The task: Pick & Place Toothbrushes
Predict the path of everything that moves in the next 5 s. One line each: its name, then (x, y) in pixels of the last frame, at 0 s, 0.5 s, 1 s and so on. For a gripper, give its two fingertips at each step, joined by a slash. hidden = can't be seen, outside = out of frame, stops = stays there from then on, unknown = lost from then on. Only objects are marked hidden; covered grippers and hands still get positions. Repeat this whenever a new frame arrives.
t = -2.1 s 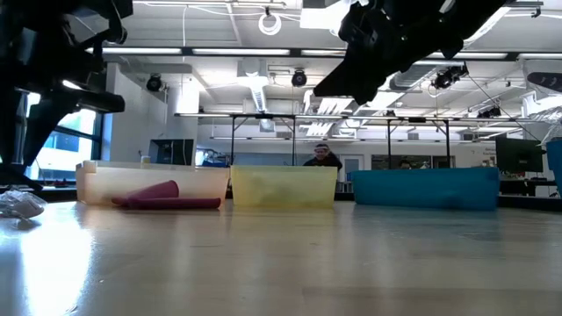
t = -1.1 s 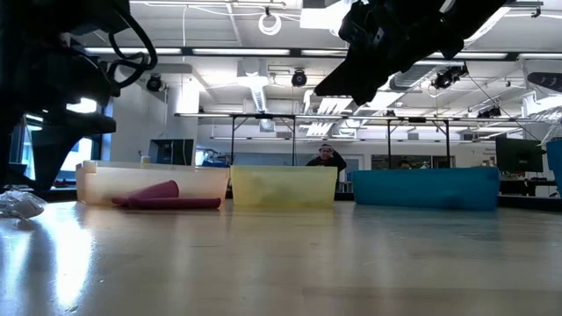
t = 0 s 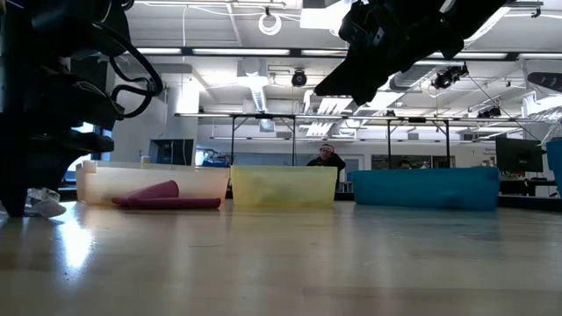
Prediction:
purple toothbrush in clear wrapper: (26, 205) (44, 188) (102, 153) (206, 81) (258, 25) (260, 24) (260, 24) (259, 24) (256, 21) (256, 23) (269, 26)
robot's left gripper: (21, 223)/outside (16, 202)/(15, 202) (131, 144)/(131, 144) (238, 58)/(238, 58) outside outside outside outside outside outside outside
robot's right gripper: (316, 91)/(316, 91) (316, 91)/(316, 91) (318, 80)/(318, 80) (340, 41)/(340, 42) outside outside/(300, 4) outside/(272, 0) outside outside outside outside

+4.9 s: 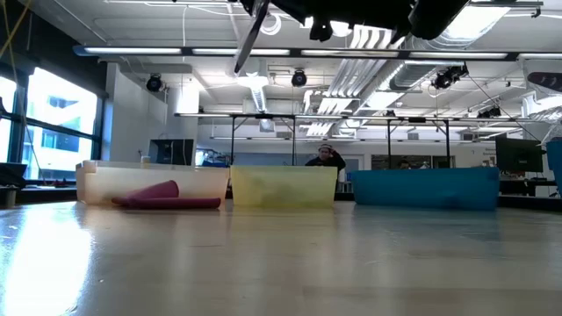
purple toothbrush in clear wrapper: (256, 25) (322, 26) (388, 26) (455, 26) (525, 22) hidden hidden hidden hidden hidden hidden
robot's left gripper: outside outside (233, 32)/(228, 28) (223, 53)/(217, 49) stops
robot's right gripper: outside (282, 4)/(282, 4) (352, 19)/(352, 20) (429, 7)/(430, 8) (514, 39)/(514, 40) outside outside outside outside (534, 17)/(532, 20) (466, 24)/(466, 24)

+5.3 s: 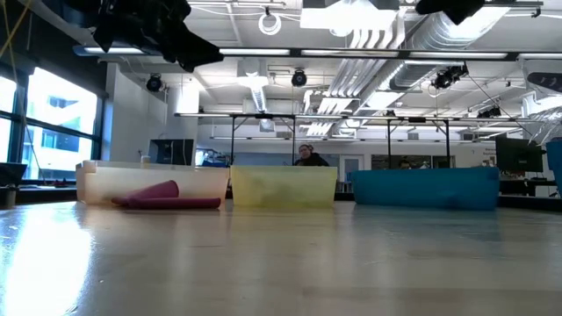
robot's left gripper: (223, 57)/(218, 51) (211, 80)/(206, 71) (209, 81)/(203, 72) (181, 103)/(172, 95) (100, 103)/(100, 103) outside outside outside outside outside outside
robot's right gripper: (422, 11)/(422, 12) (360, 29)/(360, 29) (346, 35)/(346, 36) (342, 44)/(342, 45) (339, 56)/(339, 57) (338, 57)/(338, 57) (339, 60)/(339, 60) (340, 62)/(340, 62) (341, 60)/(341, 60) stops

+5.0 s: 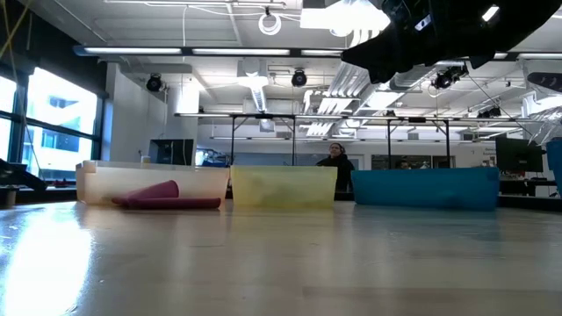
pink toothbrush in clear wrapper: hidden hidden hidden hidden hidden hidden hidden hidden hidden (34, 114) (130, 99)
robot's left gripper: outside outside outside outside outside outside outside outside outside outside (152, 102)/(152, 101)

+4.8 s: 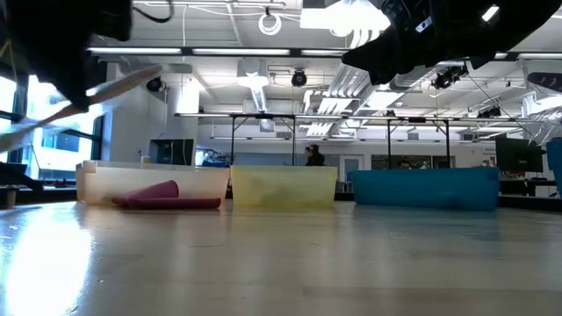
pink toothbrush in clear wrapper: (77, 107) (209, 88) (232, 75) (255, 63) (269, 57) (283, 59) (286, 59) (297, 70) (364, 99) (400, 140) (423, 178)
robot's left gripper: (87, 110)/(87, 110) (213, 88)/(212, 87) (241, 73)/(241, 73) (265, 55)/(265, 55) (270, 61)/(269, 61) (286, 61)/(286, 61) (287, 57)/(286, 57) (287, 60)/(285, 56) (271, 82)/(271, 78) (264, 93)/(262, 89) (262, 96)/(261, 91)
robot's right gripper: (342, 59)/(342, 59) (339, 46)/(339, 46) (336, 39)/(336, 40) outside (281, 27)/(287, 39) (279, 21)/(283, 31) (280, 24)/(281, 25) (288, 41)/(288, 41) (346, 74)/(347, 74) (384, 123)/(385, 123) (402, 157)/(403, 157)

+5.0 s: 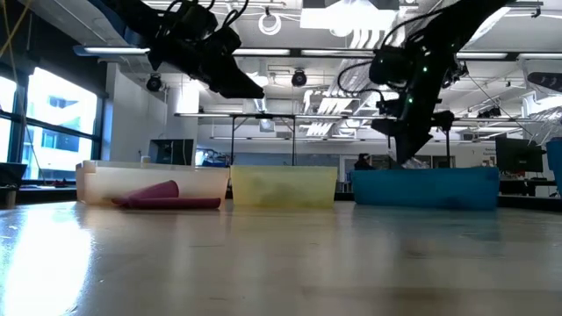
robot's left gripper: (262, 96)/(261, 91) (262, 96)/(261, 91) (253, 102)/(250, 97) (179, 104)/(177, 101) (70, 99)/(70, 98) outside outside outside outside outside outside
robot's right gripper: (402, 157)/(403, 157) (406, 177)/(414, 175) (391, 144)/(398, 144) (332, 80)/(332, 80) (300, 82)/(300, 82) (287, 78)/(286, 78) stops

